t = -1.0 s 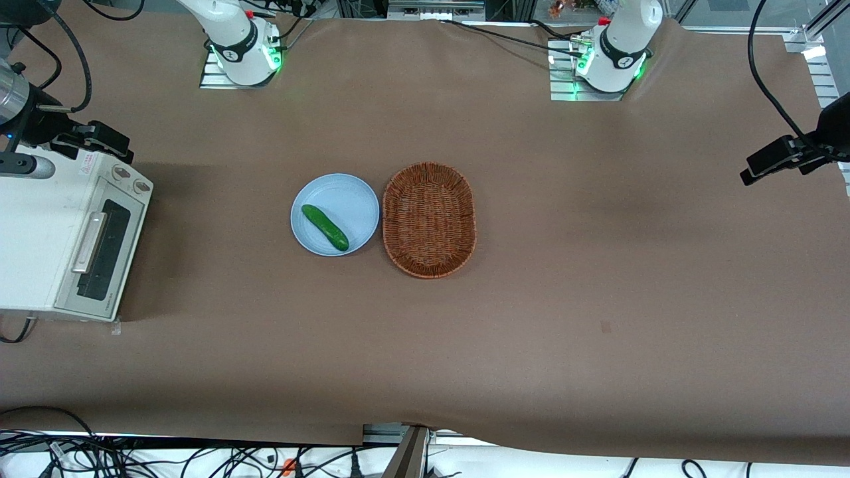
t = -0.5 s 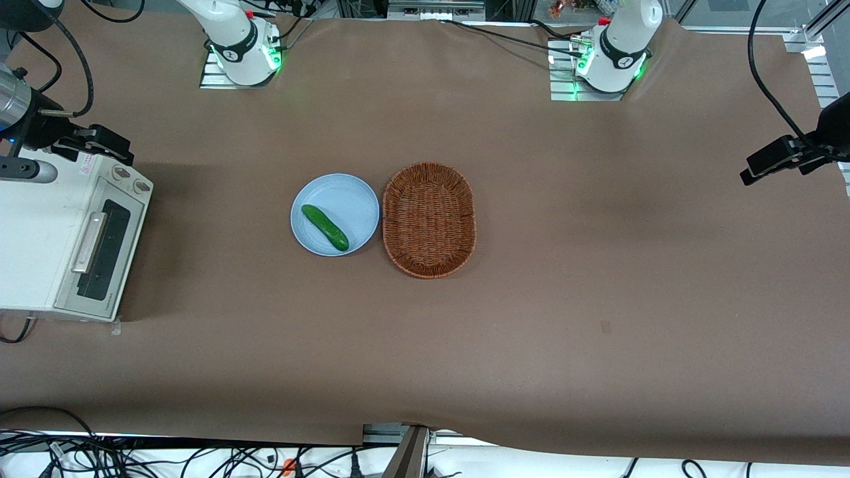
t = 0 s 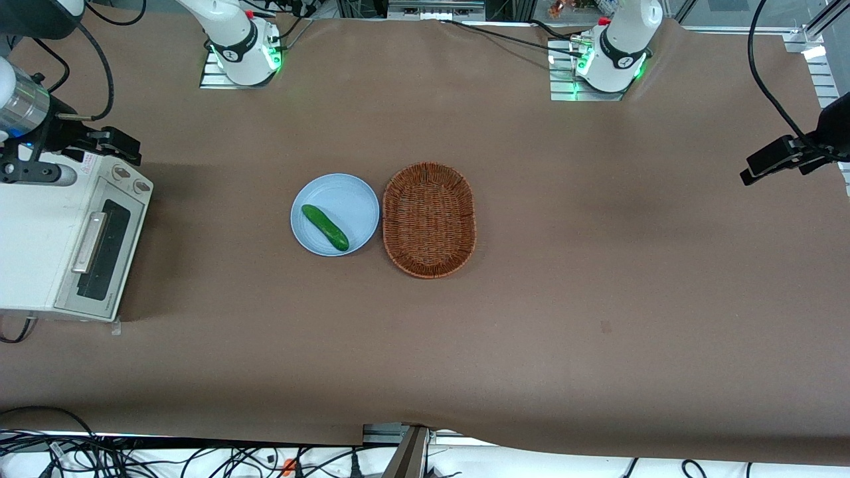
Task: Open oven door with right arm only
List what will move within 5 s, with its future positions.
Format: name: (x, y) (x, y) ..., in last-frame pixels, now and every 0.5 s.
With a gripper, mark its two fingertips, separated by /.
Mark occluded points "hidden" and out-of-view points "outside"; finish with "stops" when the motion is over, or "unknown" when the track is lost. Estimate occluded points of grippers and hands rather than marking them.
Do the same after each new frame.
toaster oven door with glass window: (104, 251) (104, 251) (104, 251) (104, 251) (104, 251) (104, 251) (104, 251) (106, 251) (110, 251) (119, 252) (134, 256)
gripper: (84, 158)/(136, 162) (89, 157)/(141, 160) (93, 167)/(142, 171) (82, 172)/(131, 176) (92, 216)/(99, 216) (93, 244)/(93, 244) (85, 244)/(85, 244) (82, 247)/(83, 247) (93, 248)/(94, 248) (130, 253)/(131, 253) (174, 265)/(175, 265)

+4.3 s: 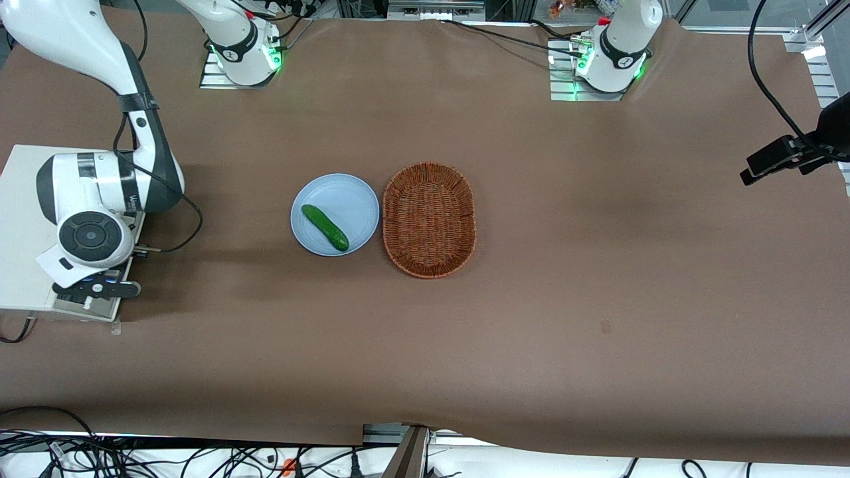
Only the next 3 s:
toaster oven door with glass window: (113, 251) (128, 255) (143, 258) (158, 262) stops
gripper: (114, 250)/(115, 250) (157, 259)/(157, 259) (190, 271)/(190, 271) (197, 269)/(198, 270) (202, 272)/(212, 272) (137, 232)/(180, 234) (76, 184)/(124, 190)

